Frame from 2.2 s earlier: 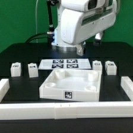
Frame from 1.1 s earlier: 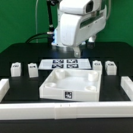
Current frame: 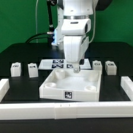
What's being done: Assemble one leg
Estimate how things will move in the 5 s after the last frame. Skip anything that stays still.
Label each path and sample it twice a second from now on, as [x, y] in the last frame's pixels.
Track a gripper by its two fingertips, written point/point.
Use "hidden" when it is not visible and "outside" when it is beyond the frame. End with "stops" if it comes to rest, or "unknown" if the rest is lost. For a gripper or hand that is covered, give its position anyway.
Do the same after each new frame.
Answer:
white square tabletop: [74, 84] [74, 84] [73, 85] [70, 85] [77, 87] [88, 89] [95, 90] [97, 91] stops
gripper: [77, 72]/[81, 65] [76, 79]/[80, 72] [76, 75]/[79, 71] [77, 74]/[78, 73] [78, 74]/[78, 73] [90, 78]/[90, 77] [95, 78]/[95, 77] [96, 78]/[96, 77] [97, 81]/[95, 75] [97, 82]/[95, 74] [98, 73]/[98, 66]

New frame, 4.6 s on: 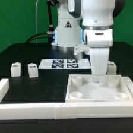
white table leg with tags: hidden [97, 67] [97, 67] [97, 67] [97, 67] [97, 67] [97, 67] [97, 67] [97, 67] [95, 67] [94, 67]
gripper: [97, 82]/[95, 74] [99, 71]/[99, 65] [98, 71]/[102, 65] [93, 67]/[108, 63] [102, 65]/[121, 64] [103, 65]/[122, 64] [100, 61]/[119, 60] [103, 62]/[121, 60] [107, 64]/[125, 62] [104, 67]/[121, 65] [102, 68]/[118, 67]

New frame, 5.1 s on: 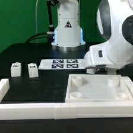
white table leg with tags: [111, 68] [110, 68] [110, 67] [113, 61] [114, 55] [114, 52] [117, 54] [120, 58] [122, 65] [125, 74] [124, 75]
gripper: [102, 68]/[118, 67] [106, 68]/[114, 67] [106, 66]/[114, 66] [107, 54]/[116, 53] [108, 57]/[117, 56] [108, 50]/[118, 49] [109, 52]/[118, 51] [114, 58]/[124, 57] [117, 64]/[127, 62] [119, 74]/[130, 72] [117, 75]/[128, 73]

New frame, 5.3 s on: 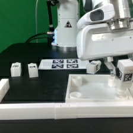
white square tabletop: [98, 91] [96, 91] [96, 91] [95, 91] [95, 91] [95, 91] [95, 91] [95, 91] [95, 91] [96, 91] [98, 91]
white table leg with tags: [124, 75] [124, 82] [122, 83] [121, 83] [122, 83] [122, 83] [122, 83] [122, 83] [122, 83] [122, 83] [124, 83]
gripper: [118, 75]/[129, 73] [118, 81]/[128, 79] [116, 82]/[127, 80] [114, 83]/[125, 81] [108, 84]/[131, 81] [107, 83]/[131, 80] [106, 77]/[131, 74] [108, 81]/[132, 76] [111, 82]/outside [114, 82]/[129, 78] [116, 81]/[128, 79]

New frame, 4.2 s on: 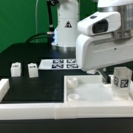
white square tabletop: [95, 91] [97, 91] [98, 91] [100, 91] stops
white table leg with tags: [122, 83] [123, 83] [124, 83] [125, 83] [126, 83] stops
gripper: [110, 82]/outside [116, 81]/[127, 79] [116, 81]/[129, 79] [118, 79]/[129, 82] [118, 79]/[127, 83] [116, 79]/outside [114, 82]/outside [122, 82]/outside [119, 81]/[132, 82] [121, 79]/[129, 83] [119, 78]/[130, 85]

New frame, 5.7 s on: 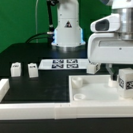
gripper: [117, 80]/outside [114, 83]/outside [122, 82]/outside [120, 81]/[132, 82] [119, 80]/[128, 83] [113, 78]/outside [113, 81]/outside [114, 83]/[132, 80] [118, 83]/[128, 81] [119, 81]/[132, 82] [122, 81]/[132, 84]

